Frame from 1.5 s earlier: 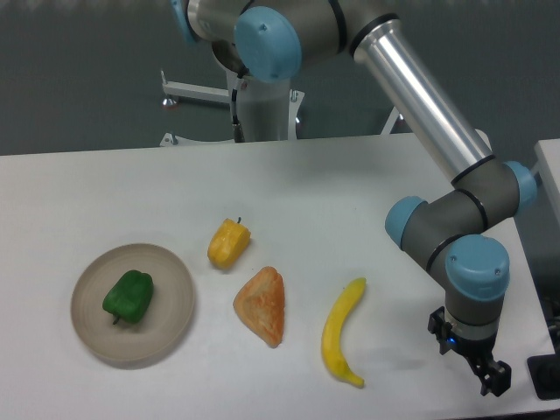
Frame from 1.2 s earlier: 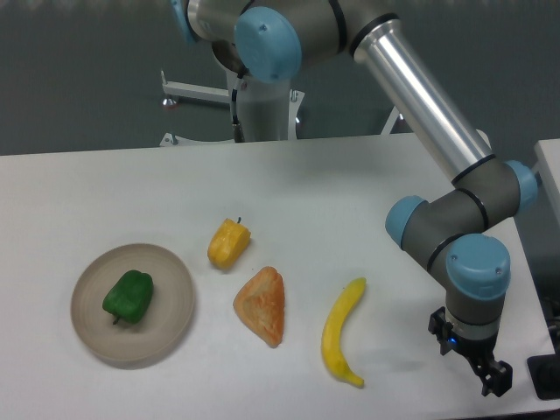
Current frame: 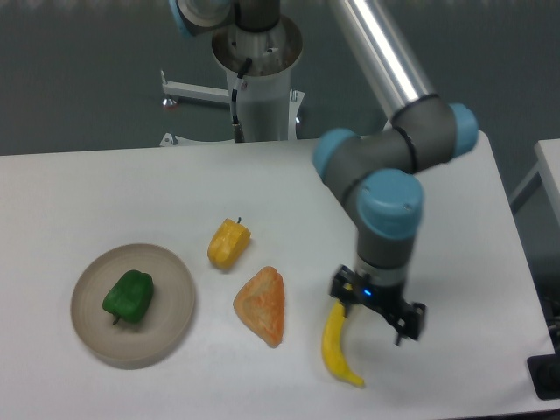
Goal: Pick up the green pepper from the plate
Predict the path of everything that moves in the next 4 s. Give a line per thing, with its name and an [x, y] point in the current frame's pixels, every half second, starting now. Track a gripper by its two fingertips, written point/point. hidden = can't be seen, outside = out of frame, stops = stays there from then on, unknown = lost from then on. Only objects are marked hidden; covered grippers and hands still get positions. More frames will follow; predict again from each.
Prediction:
green pepper: [129, 296] [129, 296] [129, 296] [129, 296] [129, 296] [128, 296] [132, 299] [195, 293] [295, 266]
gripper: [396, 341]/[349, 314] [319, 301]/[269, 285] [229, 279]/[181, 265] [170, 288]/[124, 273] [155, 287]/[110, 273] [153, 293]/[110, 279] [137, 293]/[124, 288] [208, 285]/[194, 280] [315, 260]/[302, 252]

